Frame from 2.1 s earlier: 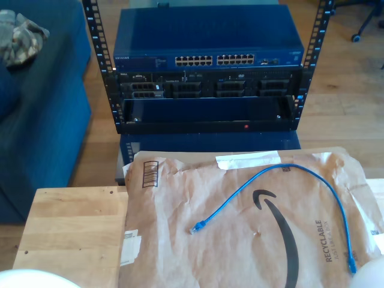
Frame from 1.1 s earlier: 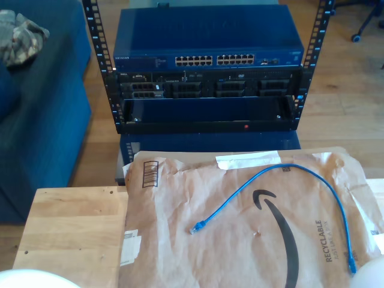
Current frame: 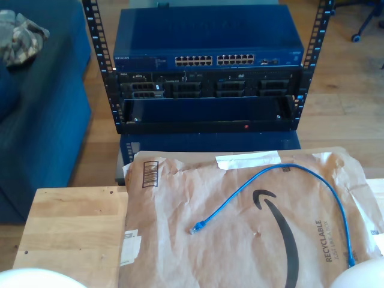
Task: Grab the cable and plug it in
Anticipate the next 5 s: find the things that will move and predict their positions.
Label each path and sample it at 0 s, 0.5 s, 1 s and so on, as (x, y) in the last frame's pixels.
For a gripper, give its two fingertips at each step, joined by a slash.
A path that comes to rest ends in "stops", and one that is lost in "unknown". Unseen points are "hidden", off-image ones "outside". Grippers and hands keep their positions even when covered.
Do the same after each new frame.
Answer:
blue ethernet cable: (289, 202) (289, 202) (289, 202) (289, 202) (289, 202) (289, 202) (289, 202) (291, 203) (312, 203) (339, 203) (344, 213)
robot's left gripper: outside outside outside/(4, 269) (58, 287)/(75, 251) outside/(75, 254) outside/(75, 253) outside/(75, 252) outside/(75, 252) (57, 284)/(74, 247) (128, 201)/(136, 166) (195, 137)/(204, 102)
robot's right gripper: outside outside outside (239, 195)/(264, 229) (211, 201)/(234, 228) (208, 211)/(229, 238) (211, 215)/(224, 234) (213, 215)/(220, 227) (213, 215)/(214, 217) (272, 164)/(273, 167) (298, 179)/(298, 182)

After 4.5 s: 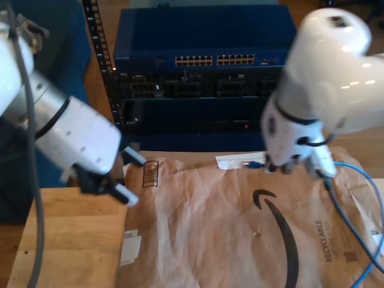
blue ethernet cable: (339, 203) (344, 213) (341, 205) (349, 173) (345, 159) (344, 158) (342, 160) (338, 163) (320, 162) (292, 162) (285, 166)
robot's left gripper: (128, 201)/(136, 166) (195, 137)/(204, 102) (217, 77)/(227, 41) (214, 87)/(224, 54) (216, 81)/(228, 47) (214, 79)/(230, 41) (213, 82)/(231, 44) (214, 82)/(231, 44) (212, 82)/(230, 43) stops
robot's right gripper: (272, 164)/(273, 167) (298, 179)/(298, 182) (295, 167)/(295, 170) (328, 80)/(328, 84) (352, 43)/(352, 46) (339, 49)/(340, 52) (338, 52)/(339, 55) (331, 68)/(332, 71) (320, 54)/(320, 56) (279, 56)/(279, 58) (251, 74)/(252, 76)

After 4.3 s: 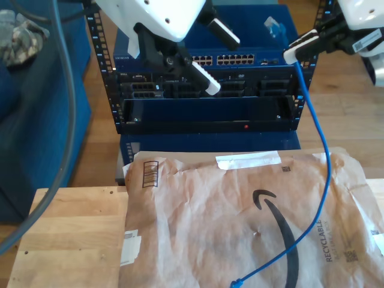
blue ethernet cable: (295, 161) (288, 165) (280, 169) (274, 172) (274, 172) (274, 172) (272, 172) (264, 168) (261, 164) (265, 157) (269, 151)
robot's left gripper: (213, 82)/(230, 44) (214, 81)/(228, 45) (215, 81)/(228, 49) (215, 67)/(220, 50) (217, 57)/(222, 41) (219, 58)/(222, 46) (219, 58)/(222, 50) (214, 57)/(215, 52) (214, 46)/(215, 43) (200, 33)/(202, 32) (182, 20)/(185, 20)
robot's right gripper: (291, 53)/(291, 56) (264, 64)/(264, 66) (250, 73)/(250, 76) (251, 76)/(251, 78) (249, 76)/(249, 78) (249, 75)/(249, 77) (249, 75)/(249, 78) (244, 76)/(245, 86) (281, 14)/(276, 58) outside/(246, 46) outside/(250, 59)

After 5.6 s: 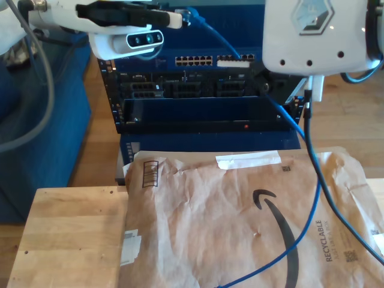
blue ethernet cable: (269, 152) (265, 153) (269, 153) (273, 153) (256, 155) (251, 156) (281, 149) (279, 150) (313, 164) (330, 188) (329, 201)
robot's left gripper: (178, 22)/(182, 22) (177, 22)/(181, 23) (175, 24)/(179, 25) (173, 24)/(178, 25) (173, 23)/(178, 25) (173, 23)/(178, 24) (174, 23)/(178, 24) (145, 6)/(176, 11) (126, 91)/(138, 82) (0, 217)/(20, 194) outside
robot's right gripper: outside/(228, 60) outside/(207, 62) outside/(203, 47) outside/(204, 42) (200, 2)/(199, 43) (195, 15)/(195, 43) (197, 16)/(196, 28) (196, 28)/(195, 36) (263, 31)/(262, 38) (310, 78)/(308, 83) (296, 98)/(295, 103)

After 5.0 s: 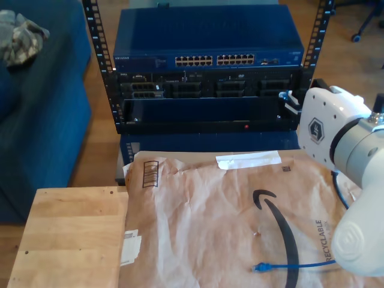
blue ethernet cable: (329, 201) (327, 204) (324, 207) (319, 205) (315, 204) (310, 202) (311, 202) (308, 197) (303, 198) (308, 200) (287, 180)
robot's right gripper: (296, 98)/(295, 103) (293, 109)/(292, 114) (285, 117)/(285, 121) (282, 116)/(282, 120) (281, 119)/(281, 123) (269, 113)/(269, 117) (267, 114)/(267, 119) (261, 108)/(262, 112) (251, 112)/(251, 116) (258, 115)/(259, 119) (236, 103)/(236, 107)

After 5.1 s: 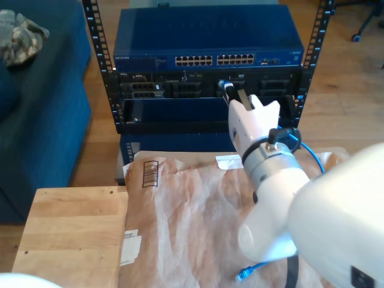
blue ethernet cable: (282, 175) (292, 174) (290, 168) (285, 164) (280, 162) (276, 158) (274, 157) (273, 156) (274, 156) (272, 155) (270, 152)
robot's right gripper: (229, 90)/(229, 93) (264, 79)/(263, 82) (266, 75)/(266, 78) (264, 69)/(263, 72) (259, 69)/(258, 72) (255, 65)/(255, 68) (253, 65)/(252, 68) (252, 66)/(252, 69) (255, 66)/(254, 69) (253, 66)/(253, 69) (248, 60)/(248, 63)

